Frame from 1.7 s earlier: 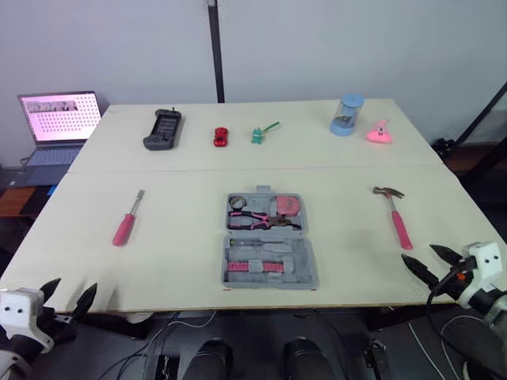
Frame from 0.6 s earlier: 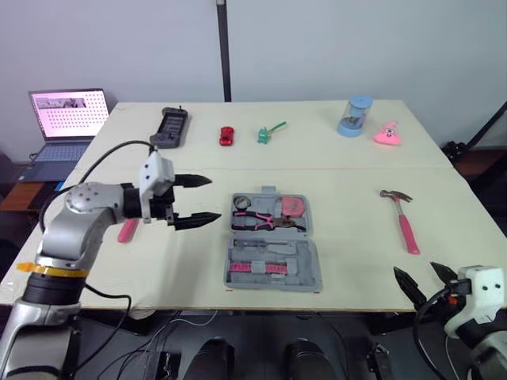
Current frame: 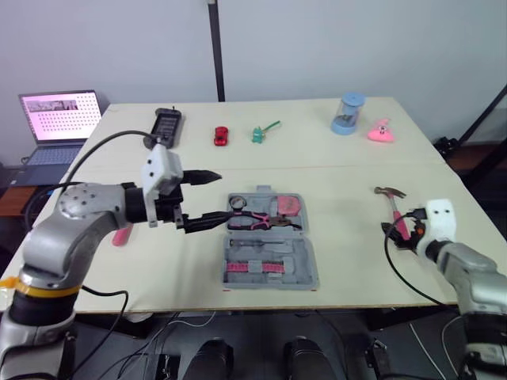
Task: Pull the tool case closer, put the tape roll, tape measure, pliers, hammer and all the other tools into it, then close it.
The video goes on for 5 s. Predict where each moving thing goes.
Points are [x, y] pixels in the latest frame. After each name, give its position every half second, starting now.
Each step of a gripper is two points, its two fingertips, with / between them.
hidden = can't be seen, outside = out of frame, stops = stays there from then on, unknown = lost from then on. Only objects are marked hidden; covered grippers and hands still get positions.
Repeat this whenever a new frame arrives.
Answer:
pink-handled hammer: [397, 216] [397, 216] [389, 220] [368, 230] [347, 241] [342, 245] [341, 245] [340, 246] [338, 246] [335, 246] [342, 236]
left gripper: [223, 177]/[234, 214] [206, 175]/[225, 210] [199, 174]/[221, 209] [205, 177]/[226, 211] [211, 179]/[231, 213] [211, 178]/[230, 212] [208, 179]/[228, 213] [204, 180]/[225, 214] [198, 182]/[221, 215] [192, 184]/[217, 217] [197, 183]/[220, 216]
right gripper: [381, 223]/[410, 215] [378, 219]/[404, 213] [369, 220]/[391, 216] [353, 229]/[370, 226] [337, 237]/[349, 235] [323, 234]/[340, 215] [322, 222]/[336, 195] [326, 216]/[333, 187] [331, 222]/[330, 195] [336, 229]/[327, 203] [345, 233]/[343, 217]

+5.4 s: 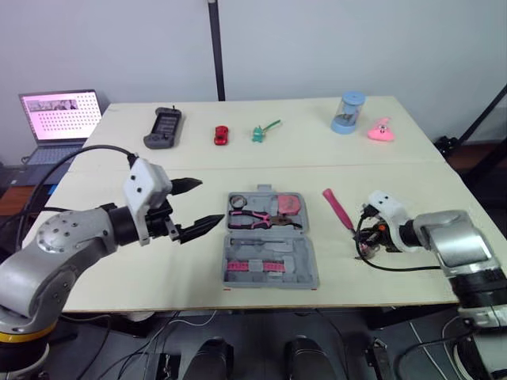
pink-handled hammer: [349, 225] [341, 225] [337, 225] [337, 225] [332, 204] [294, 213] [273, 237] [268, 248] [267, 251] stops
left gripper: [203, 182]/[224, 215] [207, 185]/[228, 219] [215, 196]/[233, 232] [216, 201]/[233, 237] [209, 204]/[226, 239] [194, 216]/[213, 248] [184, 225]/[203, 255] [182, 226]/[200, 256] [184, 224]/[202, 255] [187, 221]/[205, 253] [188, 220]/[207, 251]
right gripper: [353, 237]/[360, 231] [342, 235]/[350, 230] [336, 232]/[350, 223] [338, 233]/[348, 226] [338, 213]/[344, 208] [301, 217]/[305, 211] [280, 238]/[282, 231] [276, 248]/[278, 241] [271, 248]/[273, 237] [266, 247]/[268, 229] [262, 245]/[264, 224]

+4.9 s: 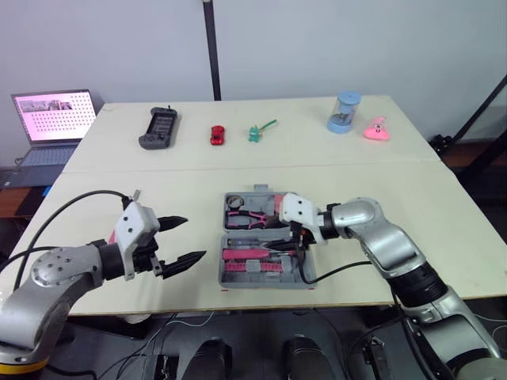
left gripper: [189, 219]/[207, 251] [188, 220]/[206, 251] [188, 221]/[206, 251] [187, 222]/[206, 252] [90, 256]/[123, 266] [37, 270]/[77, 272] [39, 259]/[79, 260] [58, 240]/[97, 240] [78, 226]/[112, 226] [99, 221]/[123, 221] [119, 216]/[133, 216]
right gripper: [262, 245]/[264, 222] [262, 244]/[264, 227] [262, 243]/[264, 231] [261, 241]/[264, 235] [332, 238]/[348, 227] [347, 232]/[365, 217] [316, 230]/[327, 208] [279, 232]/[280, 199] [259, 230]/[255, 191] [262, 223]/[264, 187] [265, 217]/[272, 183]

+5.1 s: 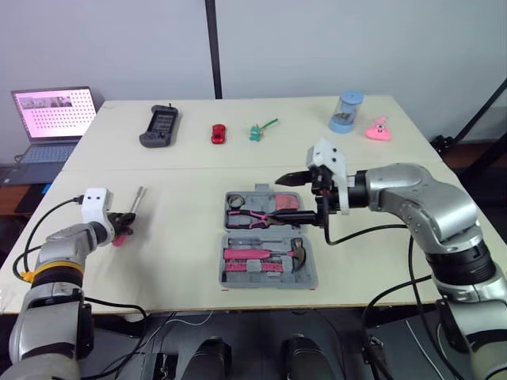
pink-handled screwdriver: [128, 218] [155, 200] [209, 210] [247, 252] [253, 260] [258, 268] [261, 271] [267, 272] [266, 275] stops
left gripper: [124, 215]/[135, 215] [154, 196]/[164, 199] [211, 207]/[215, 213] [248, 249]/[250, 256] [254, 258]/[255, 266] [260, 267]/[260, 276] [264, 268]/[263, 278] [269, 269]/[269, 279] [269, 272]/[269, 283] [268, 243]/[271, 275] [267, 228]/[269, 258]
right gripper: [265, 215]/[274, 182] [285, 212]/[295, 181] [318, 232]/[328, 199] [334, 267]/[341, 230] [334, 276]/[340, 239] [334, 285]/[340, 248] [340, 296]/[344, 259] [343, 291]/[348, 255] [341, 289]/[346, 253] [337, 288]/[340, 253] [331, 277]/[333, 241]

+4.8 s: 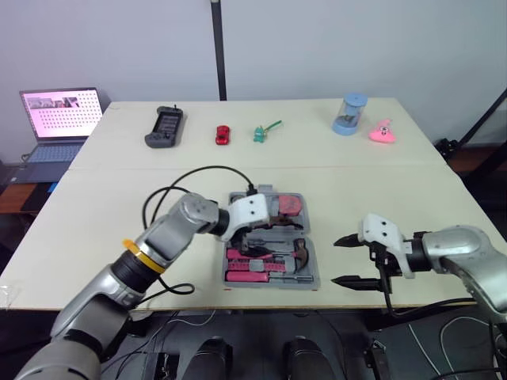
pink-handled hammer: [267, 255] [267, 255] [267, 255] [267, 255] [267, 255] [267, 255] [267, 255] [268, 257] [268, 262] [268, 264] [268, 267]
pink-handled screwdriver: [265, 277] [265, 277] [265, 277] [265, 277] [265, 277] [265, 277] [265, 278] [266, 281] [268, 287] [267, 290] [266, 292]
grey tool case: [267, 241] [267, 241] [267, 241] [267, 241] [267, 241] [267, 241] [267, 241] [267, 243] [267, 247] [267, 250] [267, 252]
left gripper: [268, 224]/[271, 253] [267, 235]/[267, 265] [269, 251]/[268, 265] [266, 272]/[265, 275] [257, 258]/[256, 263] [204, 227]/[203, 230] [222, 230]/[221, 233] [230, 235]/[230, 237] [227, 240]/[226, 243] [213, 238]/[213, 240] [200, 235]/[199, 237]
right gripper: [331, 279]/[333, 245] [332, 273]/[334, 236] [329, 273]/[331, 236] [326, 274]/[330, 237] [329, 270]/[333, 234] [333, 230]/[334, 226] [313, 236]/[314, 234] [299, 236]/[300, 233] [300, 239]/[301, 236] [308, 240]/[309, 238] [315, 242]/[316, 239]

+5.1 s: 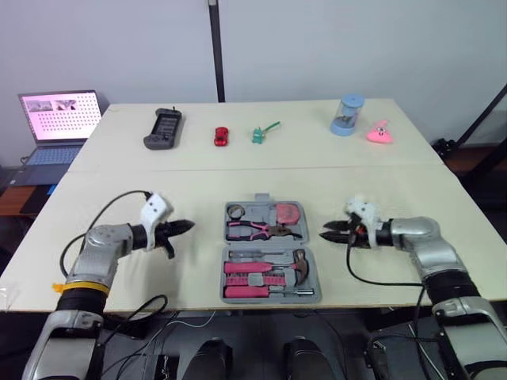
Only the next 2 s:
left gripper: [195, 222]/[194, 225] [236, 249]/[235, 254] [250, 268]/[250, 273] [251, 269]/[250, 274] [241, 264]/[240, 269]
right gripper: [318, 234]/[322, 226] [307, 223]/[320, 213] [287, 221]/[298, 215] [278, 204]/[283, 199] [284, 190]/[288, 186]

